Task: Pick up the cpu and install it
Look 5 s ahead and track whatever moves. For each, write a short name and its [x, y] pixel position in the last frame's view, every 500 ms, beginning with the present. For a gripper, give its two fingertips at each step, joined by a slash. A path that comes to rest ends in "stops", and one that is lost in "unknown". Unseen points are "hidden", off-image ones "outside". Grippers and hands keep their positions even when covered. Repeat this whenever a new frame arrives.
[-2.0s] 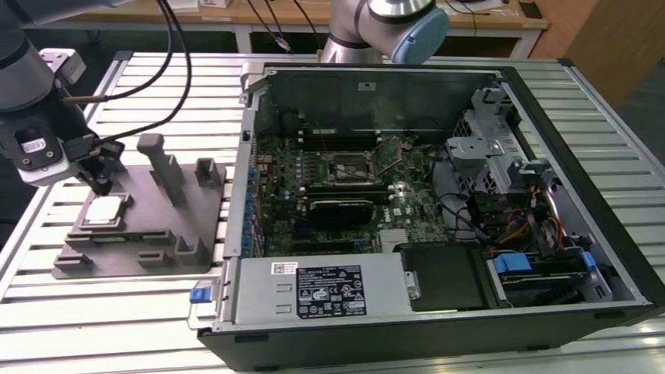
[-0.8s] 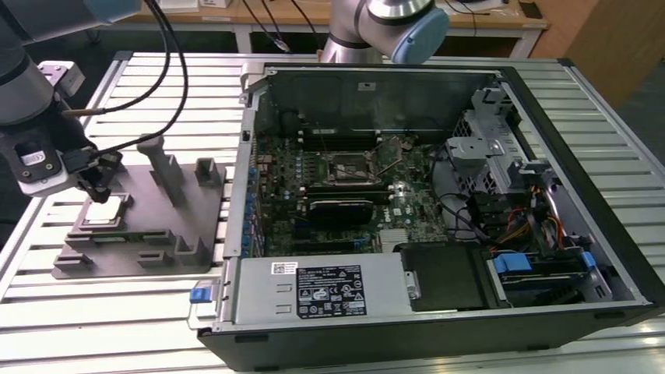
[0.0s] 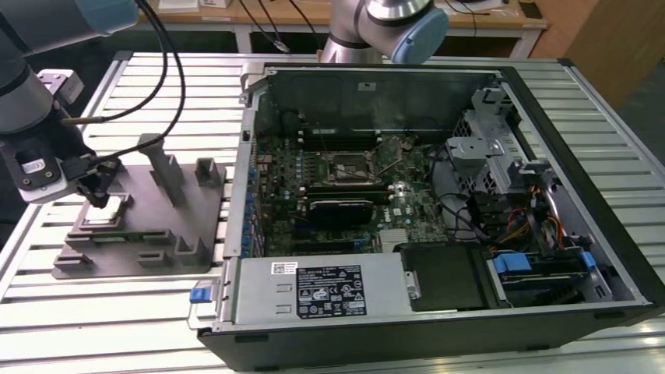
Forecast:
gripper: [107, 206]/[106, 206] [106, 208]/[105, 208] [106, 210]/[106, 210] [106, 210]/[106, 210] [108, 211]/[105, 210] [114, 211]/[99, 210] [120, 210]/[92, 210] [124, 209]/[85, 209] stops

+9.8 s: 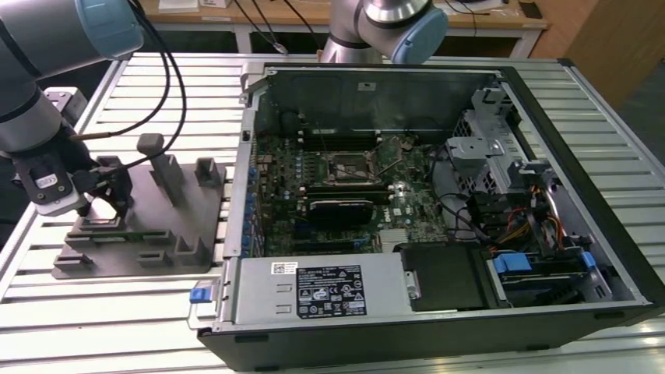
square silver CPU: [104, 210] [104, 210] [104, 210] [102, 208] [99, 205] [95, 201] [89, 195] [83, 189] [78, 183] [73, 177] [68, 171]
gripper: [126, 214]/[93, 214] [126, 214]/[93, 214] [124, 214]/[95, 214] [123, 213]/[94, 213] [120, 209]/[91, 209] [117, 204]/[87, 205] [113, 199]/[82, 200] [107, 192]/[76, 192] [103, 187]/[71, 187] [99, 182]/[67, 182] [95, 176]/[62, 176]

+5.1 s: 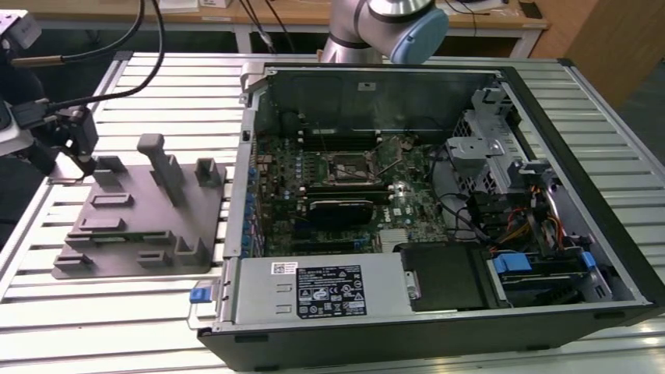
square silver CPU: [66, 169] [62, 165] [57, 160] [52, 154] [48, 149] [44, 145] [39, 140] [35, 135] [30, 130] [26, 126] [21, 120]
gripper: [94, 175]/[61, 175] [90, 169]/[56, 169] [85, 163]/[51, 164] [82, 158]/[46, 159] [78, 154]/[43, 154] [75, 149]/[38, 149] [71, 145]/[34, 145] [68, 140]/[30, 140] [65, 136]/[27, 136] [62, 132]/[23, 132] [57, 126]/[18, 126]

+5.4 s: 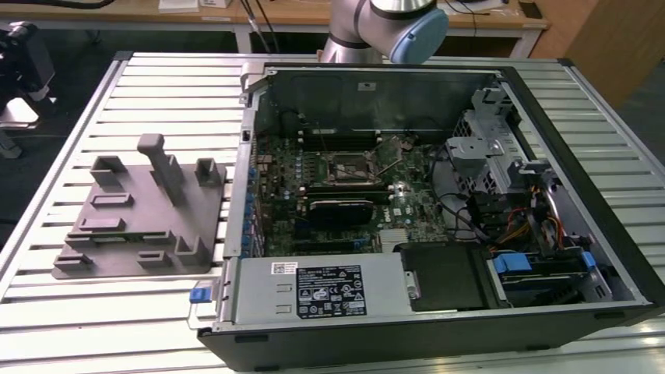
square silver CPU: [17, 113] [12, 107] [9, 102] [7, 99] [9, 99] [14, 99] [24, 99] [34, 99] [44, 99] [53, 99] [64, 98]
gripper: [53, 121]/[13, 121] [48, 114]/[7, 114] [43, 107]/[2, 108] [42, 106]/[0, 106] [43, 105]/[1, 105] [50, 105]/[8, 106] [61, 105]/[19, 106] [69, 105]/[28, 105] [79, 105]/[37, 105] [89, 105]/[48, 105] [100, 105]/[59, 105]

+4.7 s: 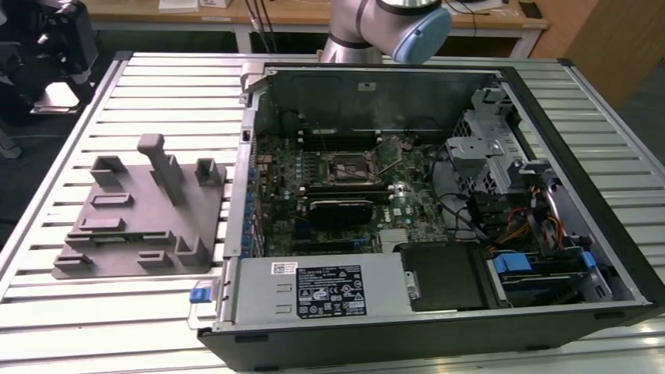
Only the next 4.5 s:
square silver CPU: [57, 99] [69, 98] [82, 98] [91, 98] [100, 98] [109, 98] [118, 97] [127, 97] [137, 97] [148, 97]
gripper: [93, 105]/[52, 105] [105, 105]/[64, 105] [114, 105]/[73, 105] [123, 105]/[82, 105] [131, 105]/[90, 105] [139, 105]/[98, 105] [148, 105]/[107, 105] [157, 105]/[116, 105] [166, 105]/[126, 105] [176, 105]/[136, 105]

